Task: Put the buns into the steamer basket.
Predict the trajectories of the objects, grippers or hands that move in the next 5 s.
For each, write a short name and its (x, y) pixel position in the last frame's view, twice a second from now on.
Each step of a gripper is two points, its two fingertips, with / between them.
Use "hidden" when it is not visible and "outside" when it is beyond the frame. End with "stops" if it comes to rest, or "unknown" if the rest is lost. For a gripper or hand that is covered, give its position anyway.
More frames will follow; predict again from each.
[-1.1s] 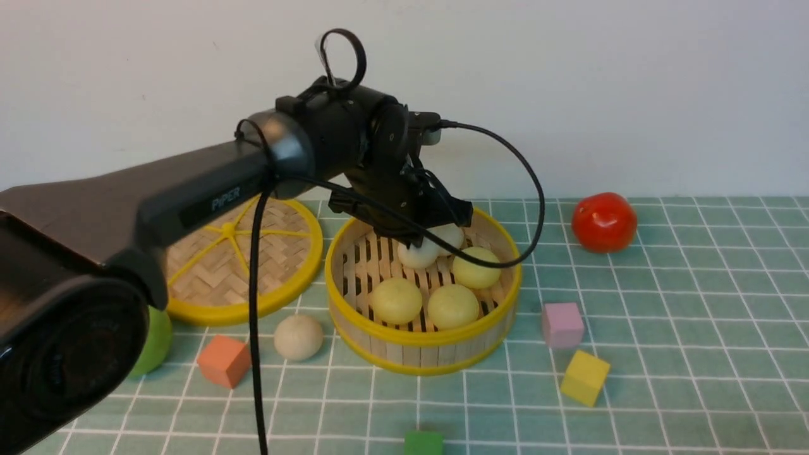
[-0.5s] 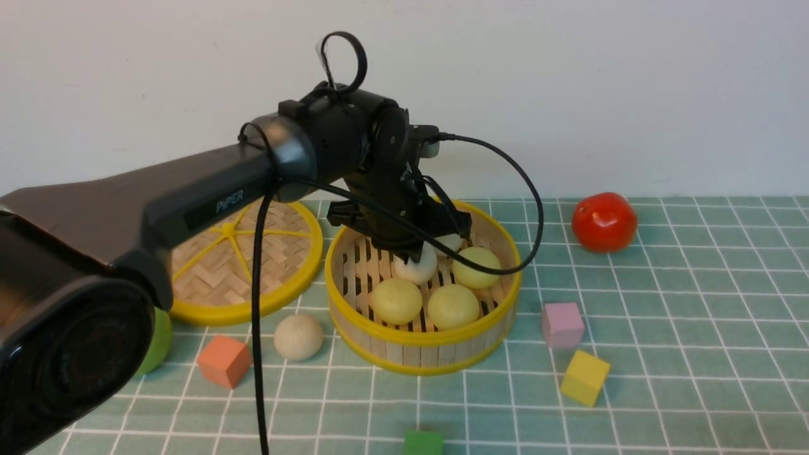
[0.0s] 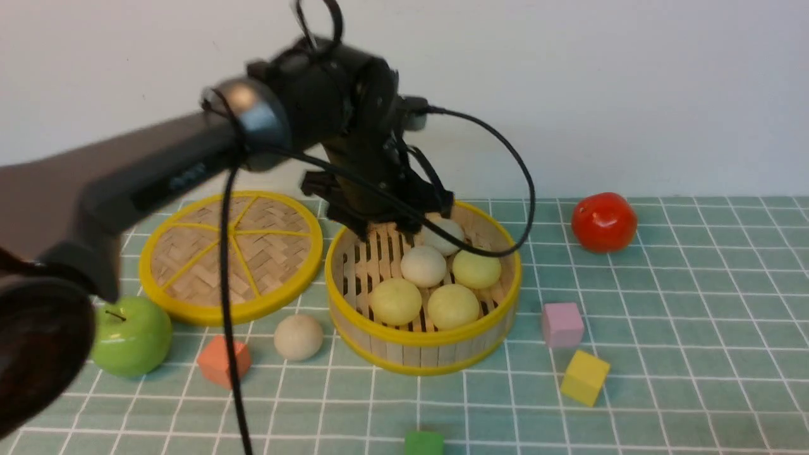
white bun: (298, 336) (298, 336) (298, 336) (297, 337) (340, 277) (366, 250) (367, 263) stops
robot's left gripper: (370, 227)/(411, 234) (265, 303)/(303, 309) (285, 311)/(317, 317) (299, 319)/(304, 320) (335, 202)/(335, 202) (368, 236)/(370, 236) (354, 240)/(384, 240) (291, 163)/(327, 161) (119, 226)/(119, 226) outside outside

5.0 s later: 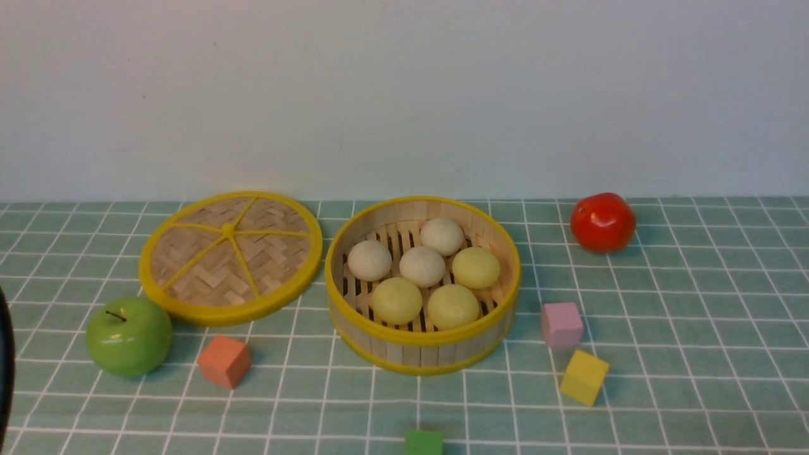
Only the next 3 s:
robot's left gripper: outside (5, 327)/(5, 327) outside outside stops

